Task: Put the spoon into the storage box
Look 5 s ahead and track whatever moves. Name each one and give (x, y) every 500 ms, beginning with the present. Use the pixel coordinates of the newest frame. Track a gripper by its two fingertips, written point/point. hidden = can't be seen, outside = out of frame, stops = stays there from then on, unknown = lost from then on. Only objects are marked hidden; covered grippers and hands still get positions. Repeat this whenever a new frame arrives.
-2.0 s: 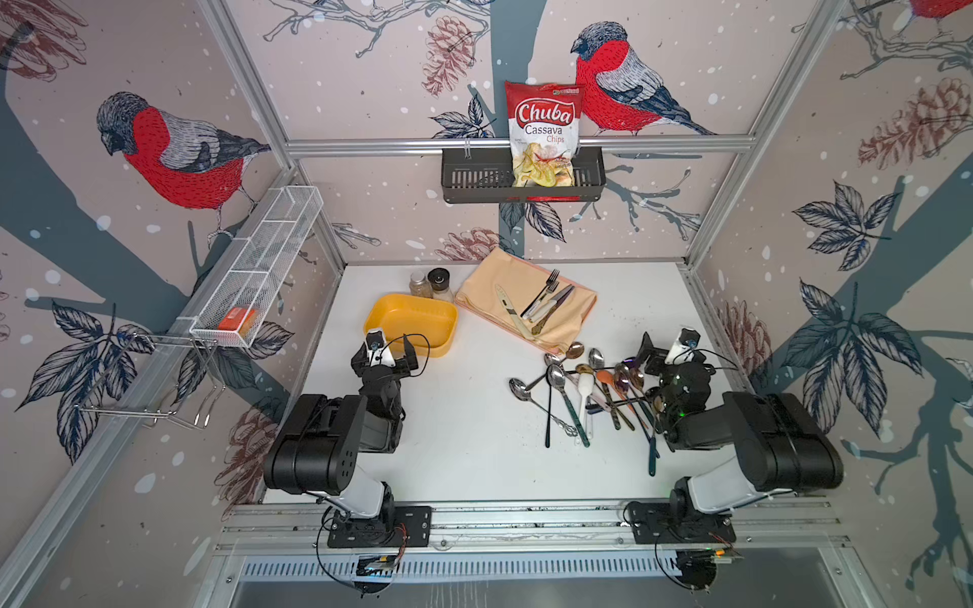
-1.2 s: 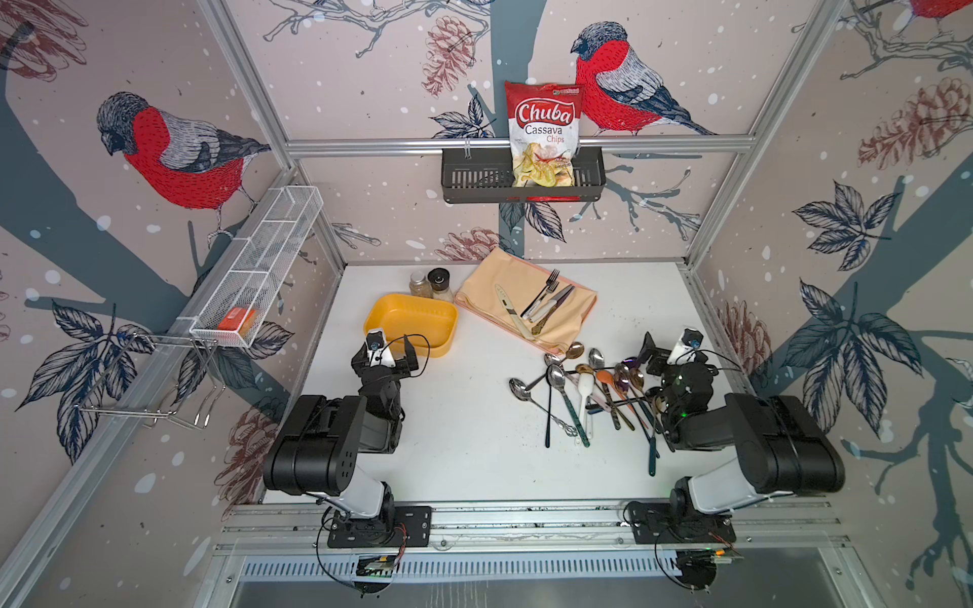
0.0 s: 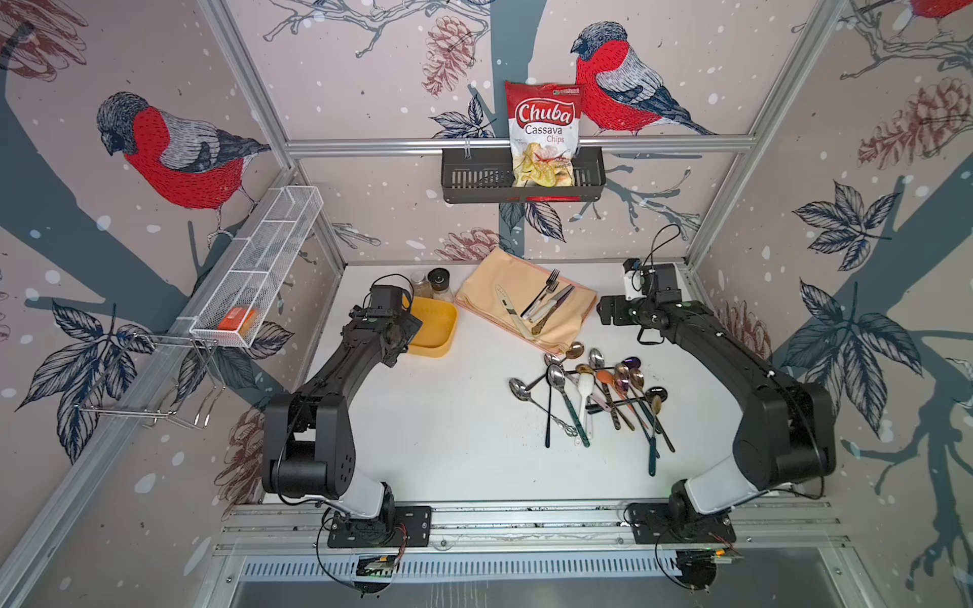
yellow storage box: (411, 324) (411, 324) (417, 331) (439, 346) (461, 360) stops
green-handled silver spoon: (570, 406) (570, 406) (570, 406) (570, 406) (570, 406) (570, 406) (570, 406) (570, 406) (569, 407) (563, 393) (542, 367)
robot's left gripper: (393, 351)/(411, 325) (402, 356)/(416, 336) (409, 364)/(416, 355) (415, 374)/(416, 372) (433, 383)/(435, 383) (427, 385)/(439, 383) (420, 358)/(445, 353) (412, 339)/(439, 335) (410, 339)/(438, 334) (406, 350)/(435, 344) (397, 367)/(427, 354)
robot's right gripper: (598, 308)/(631, 306) (591, 322)/(620, 320) (584, 326)/(611, 323) (575, 334)/(601, 329) (570, 352)/(594, 346) (569, 389)/(587, 384) (565, 402)/(580, 397) (566, 411)/(576, 406) (563, 412)/(570, 409) (564, 403)/(569, 402) (535, 351)/(540, 350)

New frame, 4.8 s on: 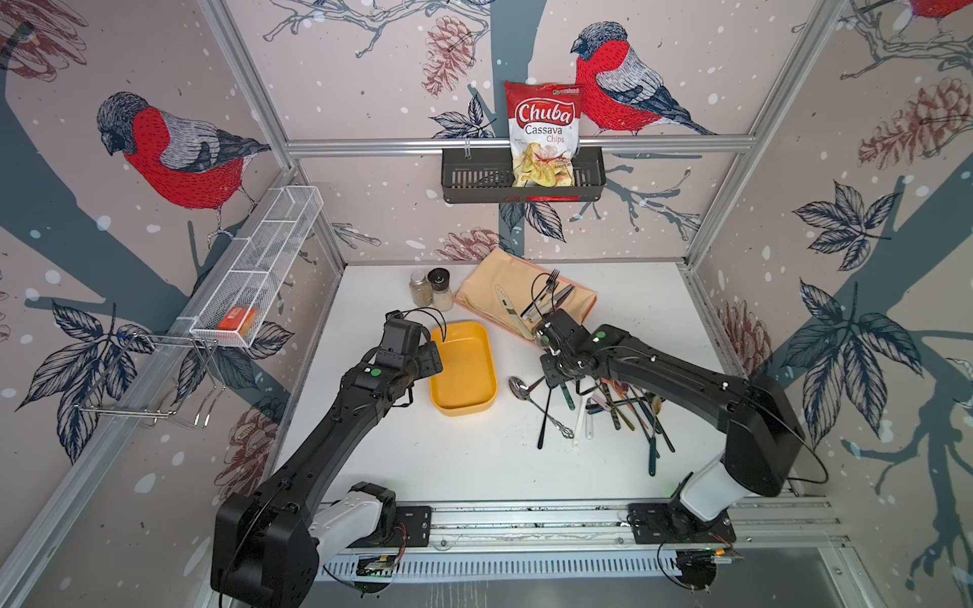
green-handled silver spoon: (558, 371) (518, 362) (482, 358) (475, 367) stops
robot's left gripper: (405, 361)/(435, 352) (394, 381)/(420, 365) (399, 381)/(424, 365) (402, 378)/(428, 363) (402, 375)/(428, 360) (409, 359)/(436, 349) (410, 355)/(440, 348) (410, 360)/(439, 353) stops
robot's right gripper: (553, 369)/(557, 367) (504, 342)/(509, 340) (477, 360)/(482, 358) (475, 363)/(480, 361) (469, 365)/(482, 361) (489, 342)/(508, 335) (549, 382)/(567, 381) (543, 391)/(559, 391) (543, 396)/(555, 396) (546, 399)/(554, 398) (549, 403)/(552, 402)

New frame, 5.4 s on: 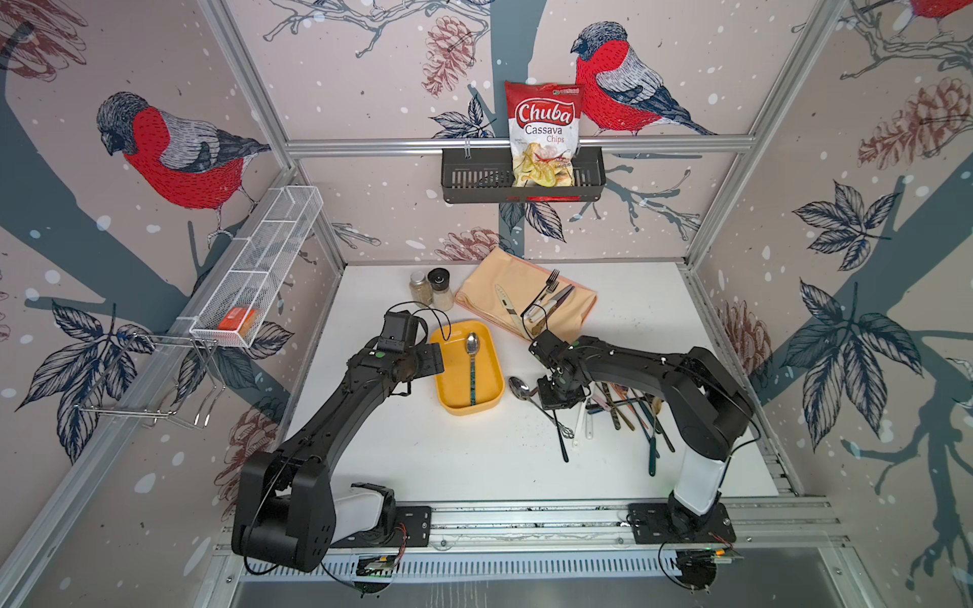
dark blue spoon: (555, 421) (550, 403) (523, 371) (497, 359) (487, 362) stops
robot's right gripper: (551, 407)/(552, 407) (545, 386)/(547, 386) (521, 351)/(521, 351) (487, 343)/(487, 343) (479, 350)/(479, 350) (484, 351)/(485, 351) (483, 350)/(483, 349) (484, 352)/(485, 351) (477, 352)/(488, 348) (503, 353)/(516, 346) (535, 394)/(548, 385)

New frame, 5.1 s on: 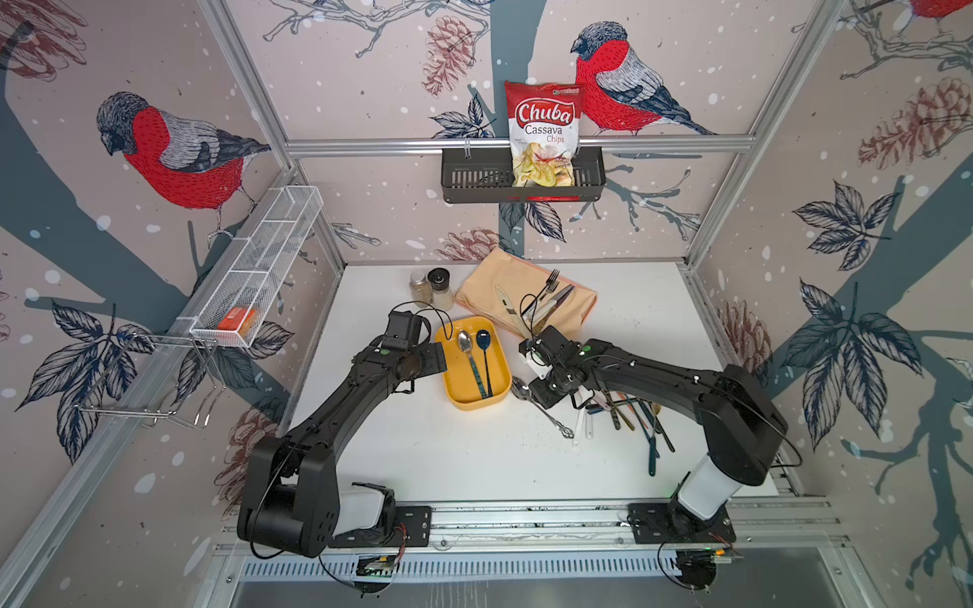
ornate silver spoon: (541, 407) (541, 407) (541, 407) (541, 407) (541, 409) (542, 414) (550, 424) (555, 429) (555, 430) (555, 428) (551, 410)
robot's right gripper: (534, 399)/(546, 389) (532, 410)/(542, 401) (530, 407)/(537, 400) (528, 408)/(534, 402) (529, 409)/(534, 404) (530, 410)/(532, 407) (545, 419)/(547, 418) (547, 429)/(555, 422) (549, 430)/(553, 426) (549, 427)/(550, 426) (546, 409)/(547, 408)

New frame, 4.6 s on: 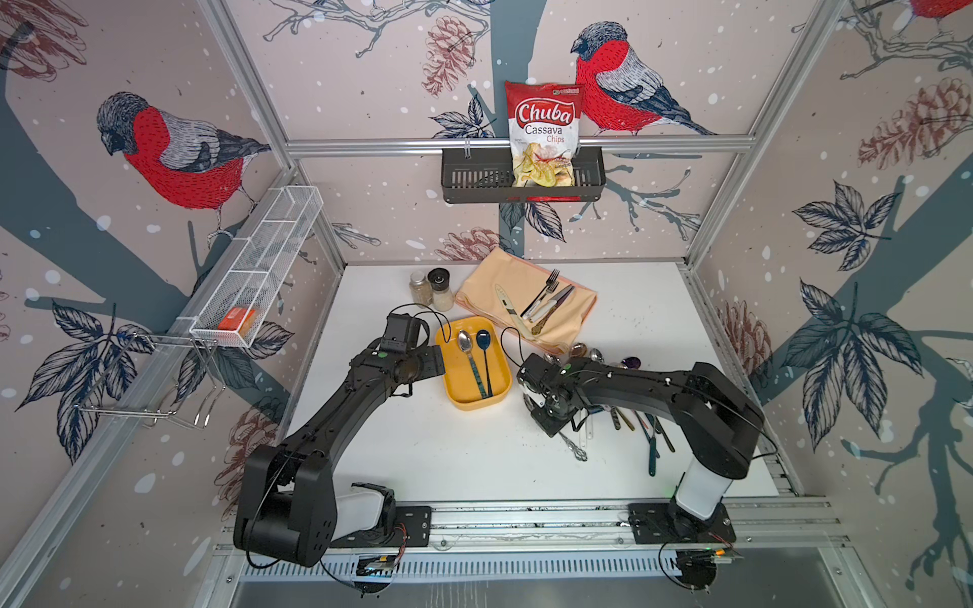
ornate silver spoon: (555, 427) (550, 406) (525, 360) (500, 343) (488, 353) (489, 359) stops
robot's right gripper: (549, 423)/(550, 422) (545, 403)/(546, 403) (518, 352)/(519, 352) (491, 336)/(492, 335) (482, 350)/(483, 350) (486, 360)/(490, 359) (483, 350)/(491, 348) (535, 357)/(547, 356) (549, 370)/(564, 371) (543, 374)/(558, 374) (546, 380)/(559, 380)

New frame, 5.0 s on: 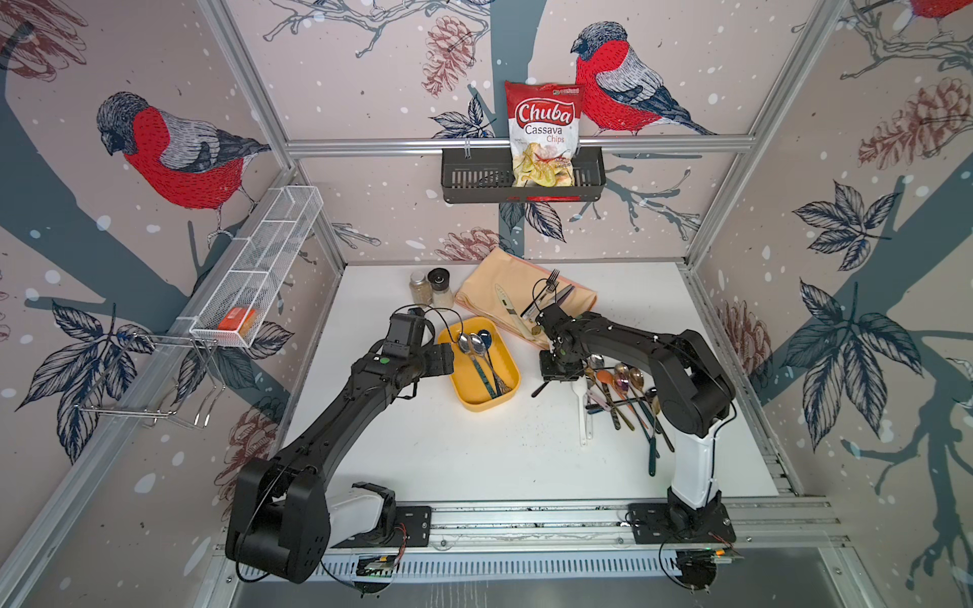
copper spoon: (559, 369) (561, 371) (566, 375) (572, 388) (572, 383) (573, 379) (565, 366) (521, 348) (486, 343) (484, 356) (486, 363)
robot's right gripper: (545, 380)/(559, 380) (553, 382)/(561, 383) (560, 387)/(565, 387) (570, 396)/(572, 397) (571, 393)/(572, 393) (573, 388)/(573, 388) (567, 376)/(567, 377) (514, 350)/(514, 350) (486, 362)/(487, 361) (487, 373)/(488, 373) (485, 373)/(493, 371)

